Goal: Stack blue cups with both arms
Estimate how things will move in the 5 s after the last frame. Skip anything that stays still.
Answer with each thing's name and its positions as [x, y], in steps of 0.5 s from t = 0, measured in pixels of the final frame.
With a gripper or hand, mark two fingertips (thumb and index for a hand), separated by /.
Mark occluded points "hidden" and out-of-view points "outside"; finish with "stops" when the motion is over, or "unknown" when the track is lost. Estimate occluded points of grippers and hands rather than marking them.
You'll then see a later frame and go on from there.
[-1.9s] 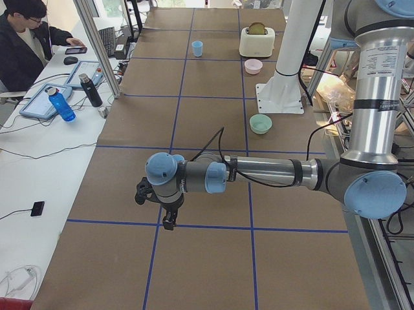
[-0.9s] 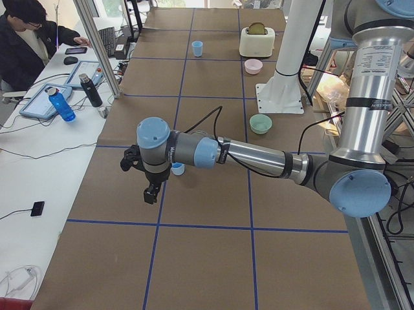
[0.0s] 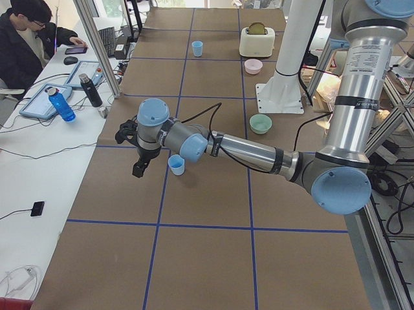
light blue cup: [177, 165] [177, 165] [177, 165] [177, 165] [177, 162] [179, 155] [186, 119] [193, 92] [199, 91] [203, 91] [203, 92]
robot's left gripper: [141, 175]/[153, 157] [158, 172]/[165, 155] [159, 177]/[167, 162] [165, 175]/[172, 162] [169, 173]/[174, 164] [172, 156]/[172, 156] [176, 115]/[176, 115] [192, 92]/[192, 91] [199, 91]/[199, 91] [201, 92]/[201, 92] [200, 93]/[201, 88]

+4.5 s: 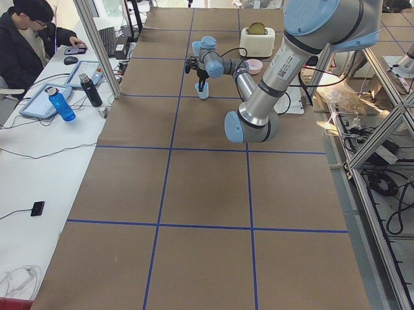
robot's left gripper: [201, 92]/[201, 92] [200, 93]/[201, 88] [184, 98]/[189, 87] [152, 126]/[162, 114] [142, 189]/[154, 171] [154, 233]/[164, 210] [158, 239]/[168, 215] [160, 242]/[170, 218] stops
robot's right gripper: [189, 7]/[188, 1] [189, 8]/[188, 1] [190, 9]/[189, 3] [193, 10]/[192, 6] [195, 14]/[193, 10] [197, 27]/[194, 21] [197, 38]/[194, 32] [195, 43]/[192, 37] [195, 44]/[193, 40] [196, 45]/[196, 44] [193, 39]/[193, 39]

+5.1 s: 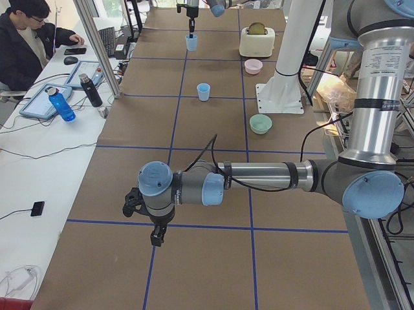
light blue cup: [191, 43] [198, 58] [204, 73] [206, 81] [205, 83] [204, 85] [203, 88] stops
robot's left gripper: [161, 240]/[169, 216] [167, 233]/[173, 208] [167, 232]/[173, 207] [167, 232]/[173, 207] [167, 232]/[174, 207] [168, 232]/[174, 208] [168, 232]/[174, 208] [168, 233]/[174, 208] [168, 229]/[171, 204] [165, 224]/[169, 200] [169, 224]/[175, 200]
robot's right gripper: [191, 39]/[191, 39] [194, 52]/[194, 52] [205, 70]/[205, 70] [207, 76]/[208, 75] [206, 77]/[206, 77] [204, 80]/[204, 79] [203, 82]/[203, 82] [199, 80]/[201, 74] [179, 50]/[181, 43] [180, 22]/[179, 15] [198, 10]/[196, 4]

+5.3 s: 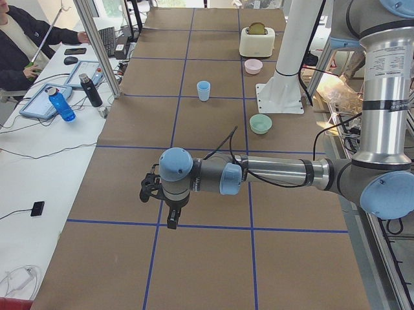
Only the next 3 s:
green-handled reacher stick: [47, 36] [48, 34] [49, 33] [47, 26] [37, 20] [30, 15] [24, 11]
hand on the left: [36, 66]/[41, 70] [35, 58]/[40, 62] [34, 51]/[39, 53] [35, 45]/[39, 48] [40, 42]/[46, 45] [39, 38]/[46, 42] [35, 34]/[42, 38]
robot's left gripper: [174, 224]/[180, 200] [177, 225]/[183, 201] [180, 228]/[185, 204] [179, 229]/[184, 205] [178, 231]/[184, 208] stops

